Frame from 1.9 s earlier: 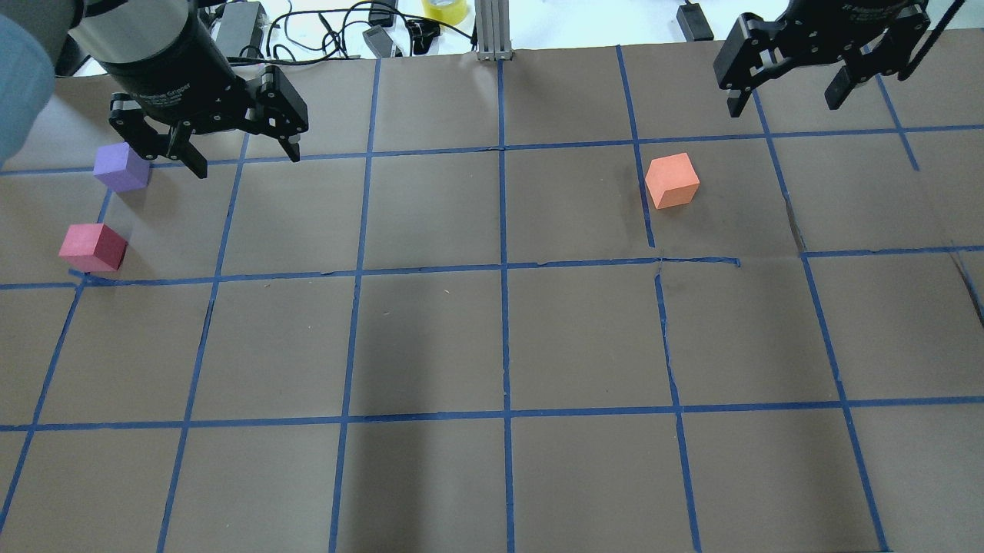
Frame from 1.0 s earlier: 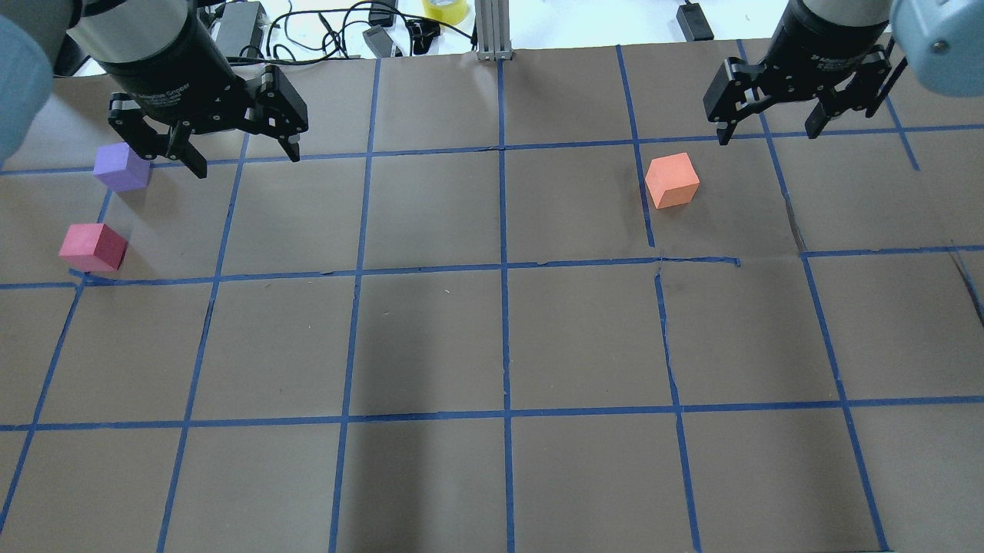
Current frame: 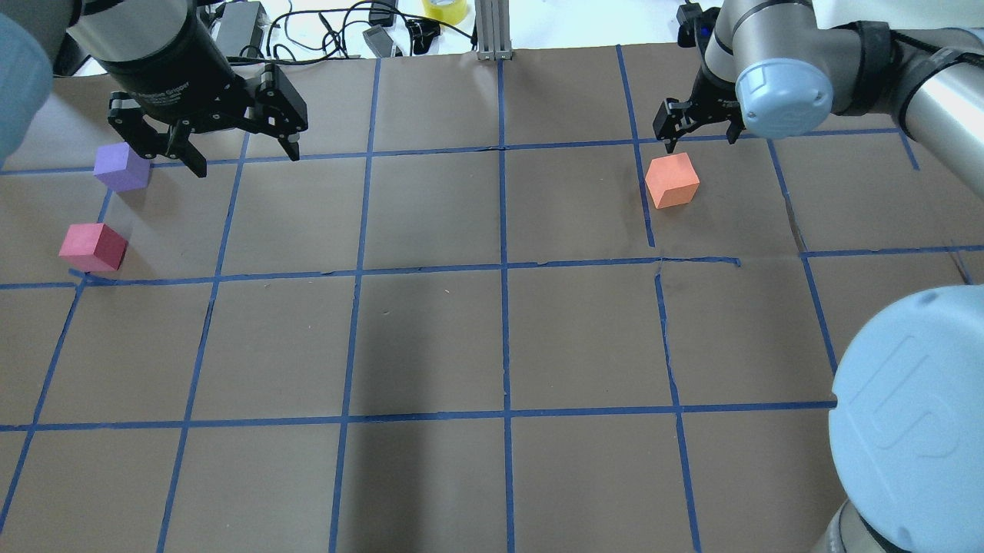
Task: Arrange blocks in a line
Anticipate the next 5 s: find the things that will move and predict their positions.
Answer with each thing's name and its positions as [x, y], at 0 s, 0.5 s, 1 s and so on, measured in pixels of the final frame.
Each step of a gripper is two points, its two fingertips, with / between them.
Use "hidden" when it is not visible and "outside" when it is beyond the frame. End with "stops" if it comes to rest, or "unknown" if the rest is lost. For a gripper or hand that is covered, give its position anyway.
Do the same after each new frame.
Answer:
orange block: [672, 180] [672, 180] [643, 170] [611, 160] [557, 165] [496, 185] [486, 195] stops
robot's left gripper: [209, 171]/[294, 155] [210, 172]/[294, 156] [210, 172]/[294, 156] [209, 170]/[292, 153] [178, 147]/[260, 130] [174, 135]/[251, 121] [179, 132]/[255, 120] [200, 141]/[275, 125] [215, 148]/[291, 133] [221, 152]/[298, 136] [249, 154]/[320, 138]
robot's right gripper: [673, 146]/[730, 138] [653, 168]/[705, 158] [652, 183]/[696, 175] [631, 156]/[663, 151] [543, 159]/[575, 158] [487, 181]/[517, 182] [476, 192]/[506, 193] [475, 197]/[505, 197] [469, 192]/[506, 192] [486, 162]/[540, 158] [605, 125]/[666, 114]

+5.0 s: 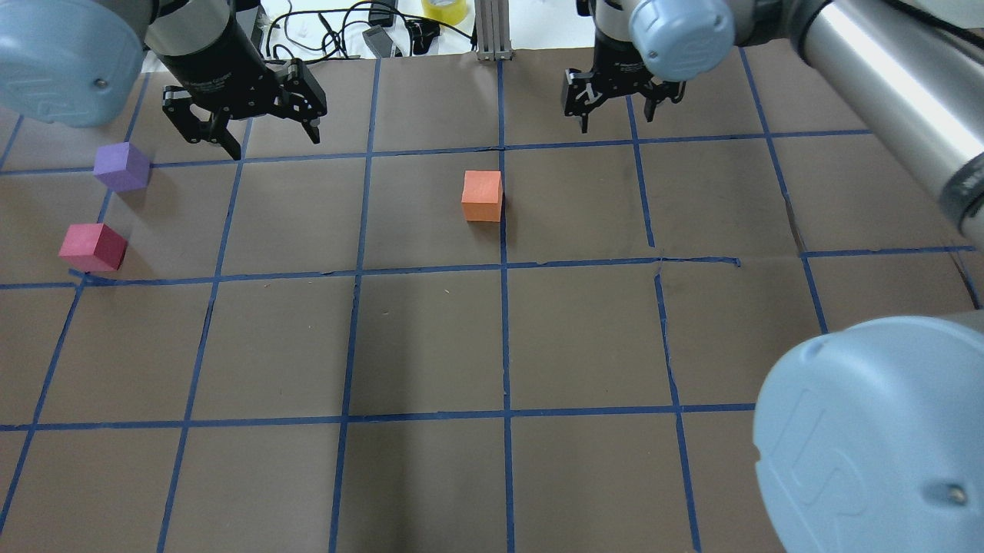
orange block: [483, 195] [483, 195] [483, 195] [483, 195] [483, 195] [483, 195] [483, 195] [468, 185] [397, 154] [274, 137] [172, 138]
robot's left gripper: [245, 154]/[316, 139] [317, 146]/[379, 135] [391, 146]/[448, 141] [426, 166]/[479, 163] [445, 175]/[497, 173] [454, 186]/[505, 183] [456, 191]/[506, 189] [465, 192]/[494, 189] [384, 148]/[412, 143] [257, 128]/[285, 120] [151, 139]/[181, 134]
robot's right gripper: [594, 126]/[654, 116] [669, 122]/[743, 110] [698, 137]/[787, 133] [699, 137]/[788, 138] [699, 115]/[787, 117] [700, 111]/[789, 114] [662, 104]/[746, 112] [689, 106]/[776, 102] [683, 110]/[769, 106] [687, 116]/[774, 110] [676, 115]/[762, 112]

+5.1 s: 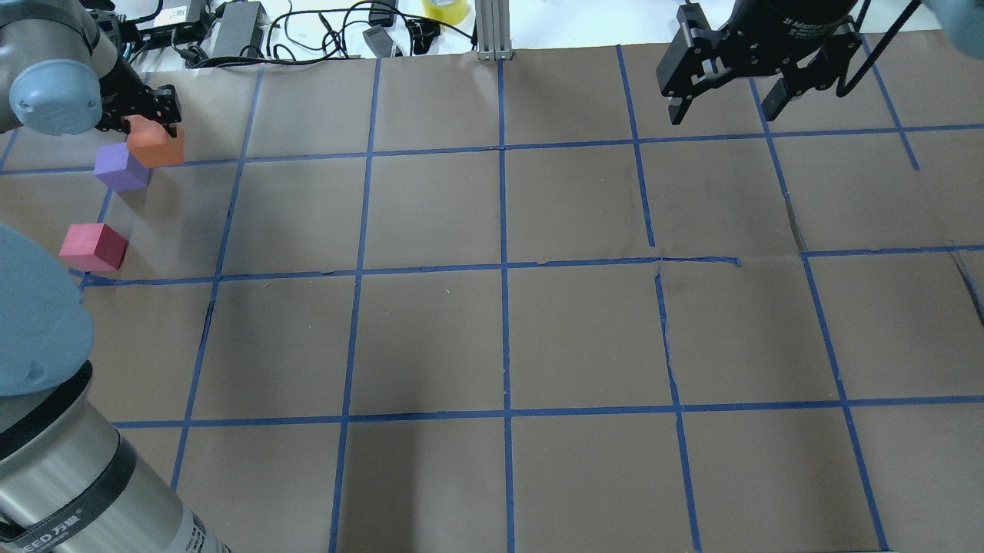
orange block: [155, 140] [87, 162] [80, 181] [83, 192] [90, 195] [97, 200] [103, 201] stops
robot's left gripper: [140, 138]/[171, 134] [72, 157]/[103, 156] [66, 182]/[95, 180] [71, 189]/[99, 188] [78, 191]/[106, 190] [84, 195]/[111, 194] [91, 198]/[118, 197] [98, 199]/[124, 197] [99, 199]/[125, 198] [99, 199]/[125, 198] [87, 197]/[129, 194]

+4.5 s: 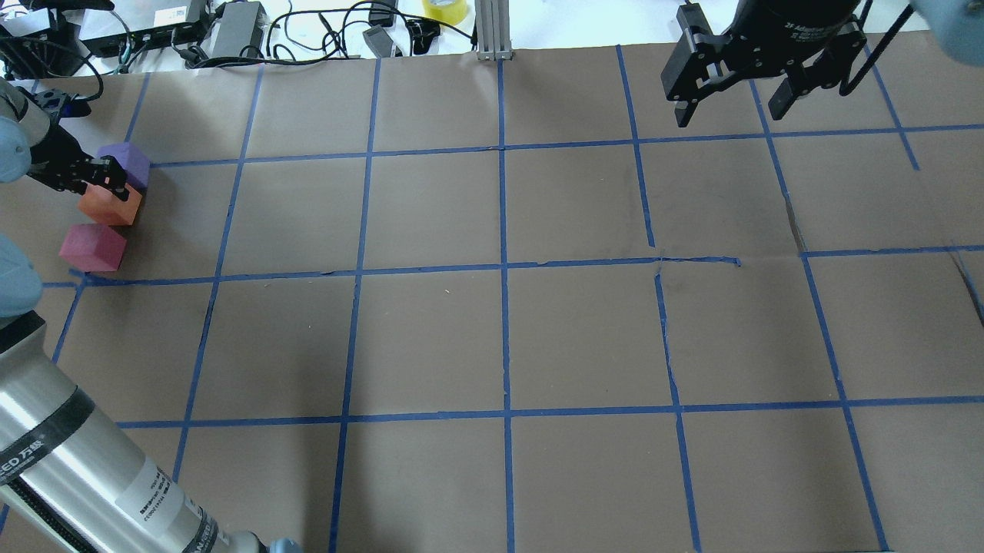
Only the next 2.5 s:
robot's left gripper: [99, 199]/[125, 198] [84, 196]/[130, 193] [49, 173]/[102, 170] [8, 155]/[72, 150] [122, 129]/[196, 124] [187, 162]/[267, 159]

